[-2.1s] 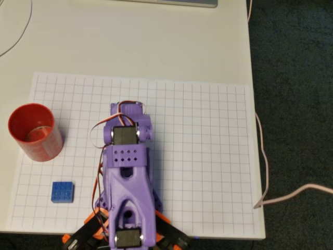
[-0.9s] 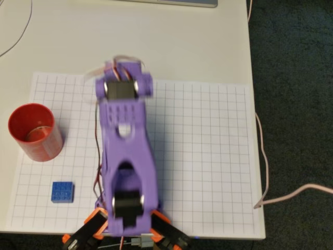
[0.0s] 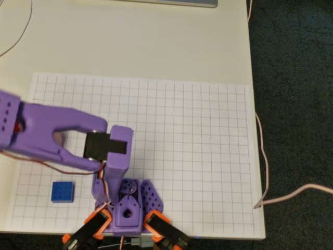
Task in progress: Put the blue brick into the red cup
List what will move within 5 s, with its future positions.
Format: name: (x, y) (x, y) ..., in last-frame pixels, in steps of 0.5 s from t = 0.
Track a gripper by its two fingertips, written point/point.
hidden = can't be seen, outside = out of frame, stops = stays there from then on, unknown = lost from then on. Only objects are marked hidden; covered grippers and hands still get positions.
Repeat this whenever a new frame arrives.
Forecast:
blue brick: (62, 192) (62, 192) (62, 192) (63, 192) (65, 192) (67, 193) (67, 193) (67, 193) (77, 189) (74, 169) (68, 143)
gripper: outside (0, 192)/(0, 192) (29, 188)/(29, 188) (38, 182)/(38, 182) (48, 194)/(47, 194) (51, 191)/outside (67, 175)/(24, 202) (81, 180)/(47, 205) (81, 181)/(64, 194) (82, 178)/(70, 187) (72, 120)/(57, 127)

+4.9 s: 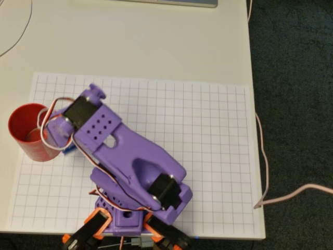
blue brick: (68, 143) hidden (6, 110) (10, 107) (22, 118) (34, 129) (36, 132) stops
gripper: (73, 134)/(59, 141) (56, 78)/(38, 82) (14, 105)/outside (25, 102)/(6, 99) (34, 117)/(15, 114) (35, 109)/outside (32, 108)/(28, 108) (25, 95)/(25, 95) (110, 1)/(110, 1) (149, 39)/(149, 39) (138, 58)/(138, 58)

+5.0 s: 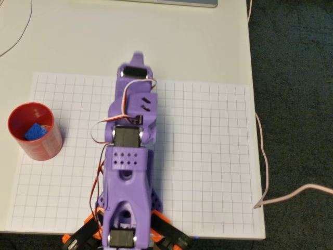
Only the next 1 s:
gripper: (138, 58)/(138, 58) (124, 94)/(124, 94) (124, 94)/(124, 94)

